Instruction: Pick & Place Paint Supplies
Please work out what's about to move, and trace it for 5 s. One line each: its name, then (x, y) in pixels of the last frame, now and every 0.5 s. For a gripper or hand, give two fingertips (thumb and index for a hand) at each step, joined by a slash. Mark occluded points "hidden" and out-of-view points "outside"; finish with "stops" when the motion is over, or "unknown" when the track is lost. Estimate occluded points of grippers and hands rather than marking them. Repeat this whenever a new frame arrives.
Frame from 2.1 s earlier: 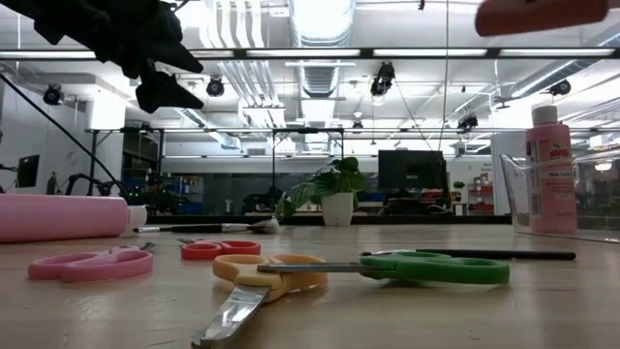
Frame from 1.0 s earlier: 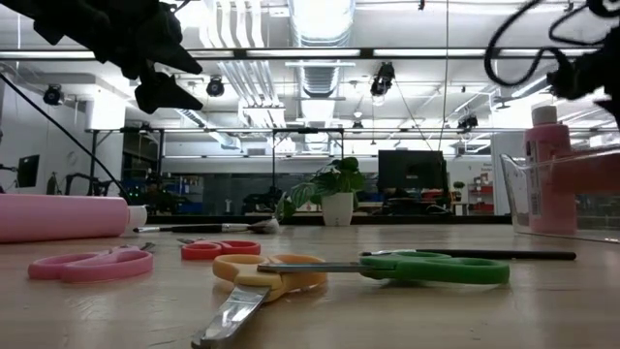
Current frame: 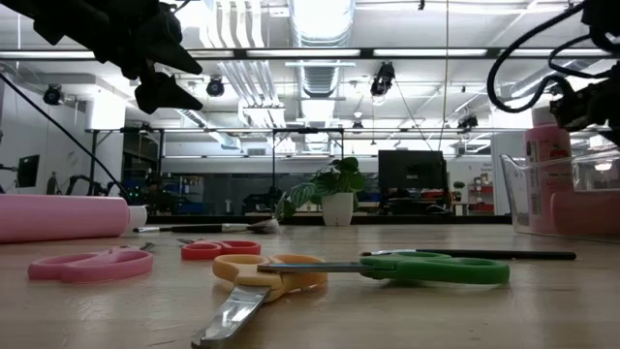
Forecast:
robot's left gripper: (201, 108)/(200, 74) (201, 107)/(200, 74) (201, 108)/(200, 74) (201, 107)/(200, 74) (201, 107)/(199, 74) (201, 107)/(200, 74) (202, 107)/(200, 73) (158, 100)/(170, 48) (125, 96)/(148, 61) (86, 137)/(116, 120) (73, 190)/(105, 179)
robot's right gripper: outside (584, 76)/(597, 106) outside outside outside/(401, 1) outside/(399, 5) outside/(396, 11) stops

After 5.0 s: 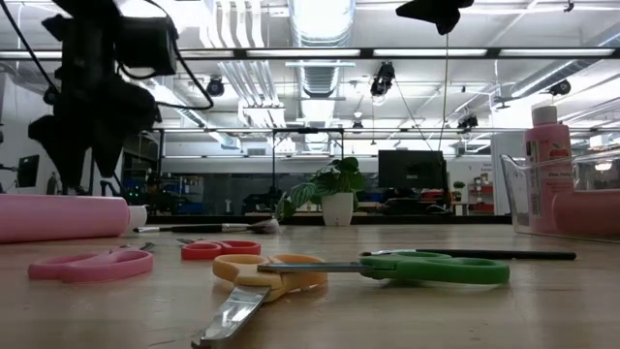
pink paint bottle: (64, 218) (64, 218) (68, 217) (97, 184) (268, 104) (366, 136) (408, 155) (412, 166) (417, 177) (421, 196) (425, 215)
robot's left gripper: (73, 190)/(105, 179) (73, 226)/(101, 216) (85, 225)/(100, 219) (124, 195)/(141, 184) (277, 97)/(287, 82) (386, 113)/(400, 101) (411, 145)/(427, 138) (411, 161)/(428, 154) (412, 167)/(439, 155) (404, 174)/(438, 160) (348, 144)/(381, 121)

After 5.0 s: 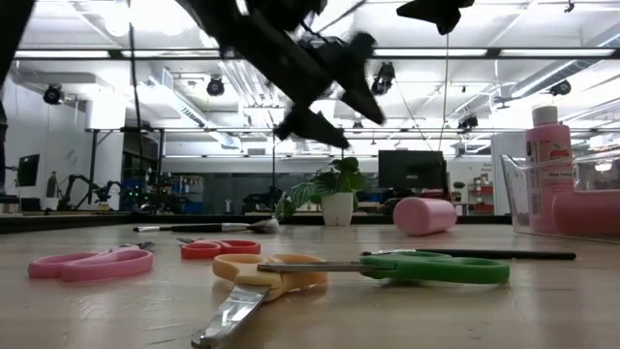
pink paint bottle: (425, 215) (425, 215) (425, 215) (425, 215) (425, 215) (425, 215) (425, 215) (425, 215) (425, 215) (424, 215) (414, 169)
gloved hand on the left: outside outside outside outside outside outside outside outside (201, 203)/(197, 206) (199, 199)/(197, 203) (177, 203)/(174, 207)
gloved hand on the right: outside outside outside outside outside outside outside outside (239, 188)/(236, 192) (225, 184)/(222, 187) (214, 193)/(213, 197)
robot's left gripper: (348, 144)/(381, 121) (266, 97)/(293, 73) (252, 81)/(271, 55) stops
robot's right gripper: outside/(395, 12) outside/(395, 12) outside/(395, 12) outside/(395, 12) outside/(395, 11) (430, 45)/(426, 64) (437, 122)/(415, 123) (455, 176)/(425, 179) (454, 208)/(424, 211) (457, 223)/(427, 226) (451, 222)/(432, 224)

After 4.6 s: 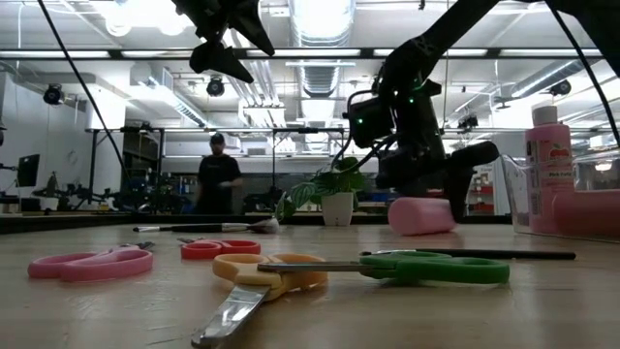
pink paint bottle: (423, 215) (412, 158) (400, 101) (487, 50) (552, 63) (593, 116) (601, 136) (598, 148) (596, 163) (596, 177) (596, 190)
pink paint bottle with apple label: (550, 173) (550, 173) (550, 173) (550, 173) (550, 173) (550, 173) (550, 173) (544, 173) (536, 173) stops
gloved hand on the left: (199, 199)/(197, 203) (171, 204)/(169, 208) (144, 209)/(141, 214) outside outside outside outside outside outside outside outside
gloved hand on the right: (222, 183)/(219, 186) (213, 196)/(212, 200) (203, 209)/(205, 213) (188, 212)/(191, 218) (143, 207)/(144, 216) (71, 203)/(69, 214) outside outside outside outside outside
robot's right gripper: (457, 226)/(430, 228) (448, 216)/(430, 218) (416, 132)/(412, 133) (493, 49)/(504, 60) (562, 63)/(582, 72) outside outside outside outside outside outside

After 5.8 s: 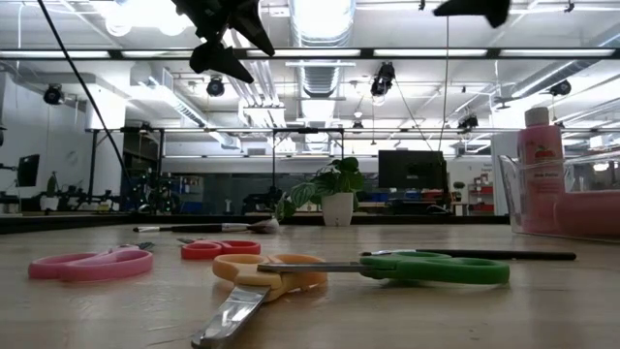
thin black paintbrush: (469, 255) (469, 255) (469, 255) (469, 255) (469, 255) (469, 255) (469, 255) (469, 255) (458, 253) (447, 231) (440, 181)
gloved hand on the left: outside outside outside outside (46, 201)/(65, 206) (84, 203)/(98, 200) outside outside outside outside outside
gloved hand on the right: outside outside outside outside outside outside (136, 208)/(132, 221) (185, 212)/(178, 224) (221, 213)/(214, 224) (239, 212)/(232, 223) outside
robot's right gripper: outside/(431, 13) outside/(396, 27) outside/(396, 28) (396, 27)/(394, 55) (408, 81)/(403, 104) (444, 164)/(424, 178) (484, 253)/(444, 247) (473, 270)/(438, 258) (451, 264)/(445, 262) (449, 263)/(447, 263) (448, 219)/(447, 218)

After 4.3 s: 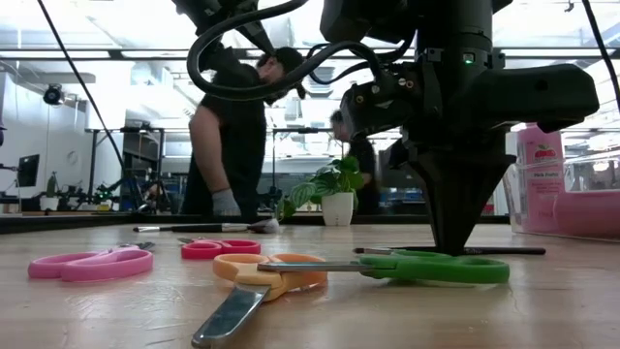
thin black paintbrush: (449, 251) (443, 201) (438, 161) hidden hidden hidden hidden hidden hidden hidden hidden
gloved hand on the left: outside outside outside outside outside outside outside outside outside (265, 206)/(259, 212) (341, 200)/(336, 206)
gloved hand on the right: (239, 212)/(232, 223) outside outside outside outside outside outside outside (327, 193)/(330, 201) (409, 173)/(414, 181) (483, 166)/(485, 174)
robot's right gripper: (449, 263)/(447, 263) (453, 250)/(451, 250) (443, 134)/(443, 135) (525, 11)/(525, 13) outside outside outside outside outside outside outside

